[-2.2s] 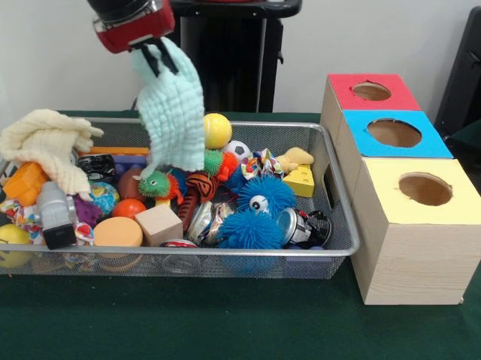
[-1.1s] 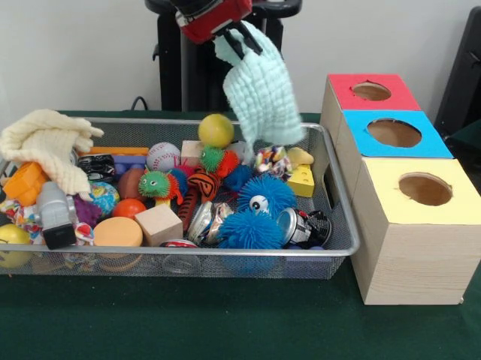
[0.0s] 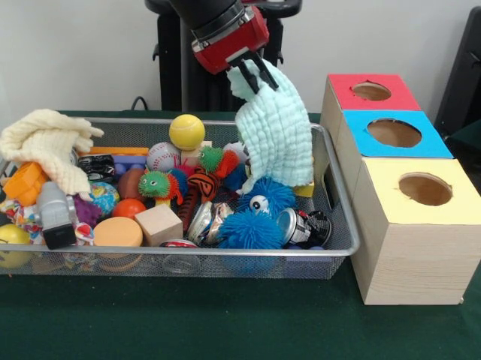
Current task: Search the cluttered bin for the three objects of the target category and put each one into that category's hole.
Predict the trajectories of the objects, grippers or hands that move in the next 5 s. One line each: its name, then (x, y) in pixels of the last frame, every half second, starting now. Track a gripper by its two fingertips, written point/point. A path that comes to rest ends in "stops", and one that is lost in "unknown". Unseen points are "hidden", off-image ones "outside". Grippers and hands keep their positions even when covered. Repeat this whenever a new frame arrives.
mint green cloth: (274, 128) (280, 126) (294, 133) (298, 156) (298, 169) stops
green spiky ball: hidden (268, 133) (283, 146) hidden hidden hidden hidden hidden hidden hidden hidden
multicolored spiky caterpillar toy: (228, 169) (228, 169) (228, 169) (228, 169) (228, 169) (228, 169) (228, 169) (229, 169) (232, 170) (237, 168) (238, 166)
colorful polka-dot fabric: (265, 166) (265, 166) (265, 168) (262, 175) stops
gripper: (270, 94)/(270, 94) (278, 94)/(277, 94) (305, 104)/(298, 107) (319, 100)/(294, 113) (300, 98)/(278, 110) (252, 110)/(230, 119) (212, 124)/(190, 132) (199, 153)/(177, 159) (208, 175)/(185, 181) (224, 155)/(200, 161) (263, 134)/(241, 141)

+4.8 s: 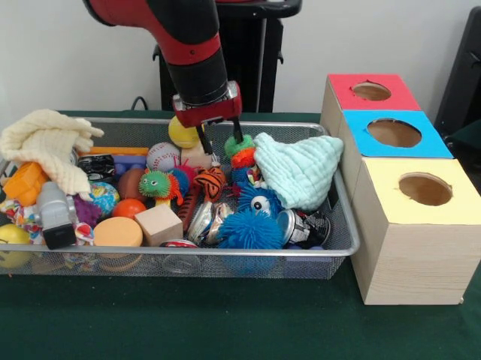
mint green cloth: (300, 169) (298, 169) (296, 169) (294, 171) (288, 173) (282, 180) (281, 185) (281, 185) (291, 178) (307, 166) (309, 167)
multicolored spiky caterpillar toy: (242, 165) (232, 169) (227, 172) (220, 177) (211, 184) (213, 189) (209, 199) (206, 203) (208, 200) stops
colorful polka-dot fabric: (263, 177) (262, 177) (260, 178) (255, 181) (248, 189) hidden hidden hidden hidden (272, 147) (274, 145)
tiger-striped toy: (204, 191) (202, 191) (198, 192) (195, 195) (189, 198) (186, 204) hidden hidden hidden (203, 184) (203, 184)
gripper: (232, 148)/(209, 154) (268, 131)/(247, 139) (266, 144)/(244, 151) (250, 159)/(227, 164) (236, 172)/(213, 176) (230, 197)/(207, 201) (227, 228)/(203, 232) (221, 231)/(221, 231) (246, 213)/(246, 213) (294, 160)/(294, 160) (316, 139)/(316, 139)

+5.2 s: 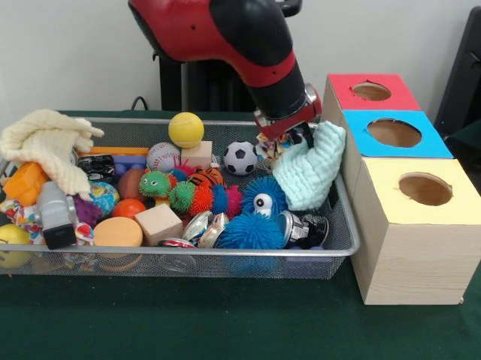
mint green cloth: (310, 168) (310, 173) (301, 178) (294, 179) (292, 173) (269, 162) (224, 150) (191, 146) (174, 139) (137, 137) (104, 131)
green spiky ball: hidden hidden hidden hidden hidden hidden (280, 184) (262, 175) (255, 172) (250, 170) (250, 170)
colorful polka-dot fabric: (275, 144) (257, 158) (233, 168) (229, 167) (229, 165) (220, 166) (200, 164) hidden hidden hidden hidden
small soccer ball: (240, 158) (230, 160) (228, 159) hidden (228, 157) (228, 157) hidden hidden hidden (228, 157) (228, 157)
gripper: (310, 144)/(310, 144) (287, 174)/(287, 174) (268, 184)/(268, 184) (247, 183)/(247, 183) (261, 159)/(261, 159) (228, 128)/(228, 128) (154, 121)/(154, 121) (112, 113)/(112, 113) (93, 100)/(93, 100) (65, 84)/(65, 84) (27, 71)/(27, 71)

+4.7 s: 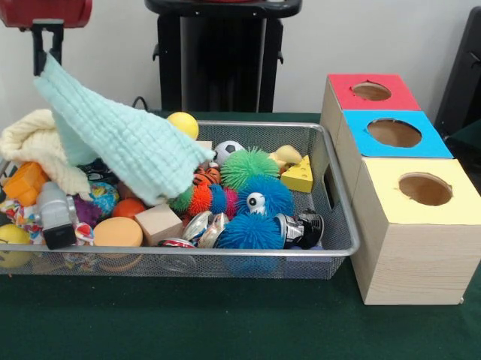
mint green cloth: (123, 135) (92, 129) (83, 128) (119, 138) (162, 149) (201, 148) (236, 144) (271, 136) (310, 125) (335, 110) (328, 120)
yellow tennis ball: (181, 129) (181, 129) (181, 129) (181, 129) hidden (183, 130) (191, 130) (202, 130) (209, 131) stops
colorful polka-dot fabric: hidden hidden hidden hidden (144, 157) (150, 154) (155, 153) stops
gripper: (39, 76)/(39, 76) (12, 59)/(12, 59) (24, 55)/(24, 55) (114, 74)/(114, 74) (195, 93)/(195, 93) (242, 82)/(242, 82) (287, 65)/(287, 65) (326, 50)/(326, 50) (358, 27)/(358, 27) (375, 12)/(375, 12) (364, 30)/(364, 30)

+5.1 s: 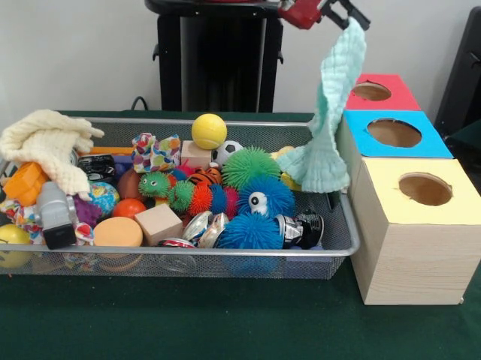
mint green cloth: (327, 121) (314, 140) (307, 150) (300, 156) (297, 166) (292, 168) stops
gripper: (361, 35)/(361, 35) (334, 74)/(334, 74) (313, 90)/(304, 98) (311, 90)/(290, 106) (299, 100)/(275, 113) (286, 105)/(258, 115) (283, 122)/(255, 130) (262, 142)/(235, 148) (219, 152)/(192, 157) (196, 165)/(168, 170) (204, 167)/(178, 173)

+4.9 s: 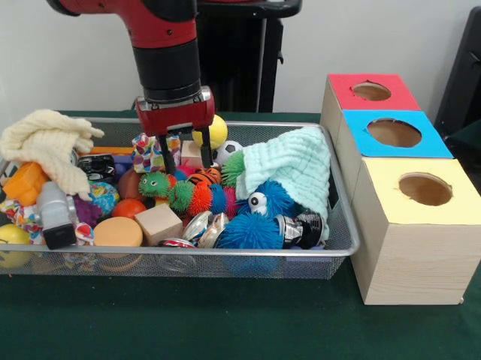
mint green cloth: (292, 168) (292, 168) (292, 168) (292, 171) (290, 174) (289, 174) (290, 172) (304, 166) (316, 164) (314, 160) (309, 165)
green spiky ball: (247, 170) (247, 170) (247, 170) (244, 171) (239, 173) (237, 174) (239, 171) (270, 158) (310, 145) (306, 147) (291, 160)
gripper: (199, 168)/(172, 174) (233, 160)/(208, 167) (271, 149)/(247, 157) (267, 170)/(245, 177) (258, 176)/(236, 183) (245, 184)/(237, 186) (241, 179)/(240, 180) (278, 157)/(278, 157) (320, 138)/(319, 138) (320, 137)/(320, 137) (300, 156)/(300, 156)

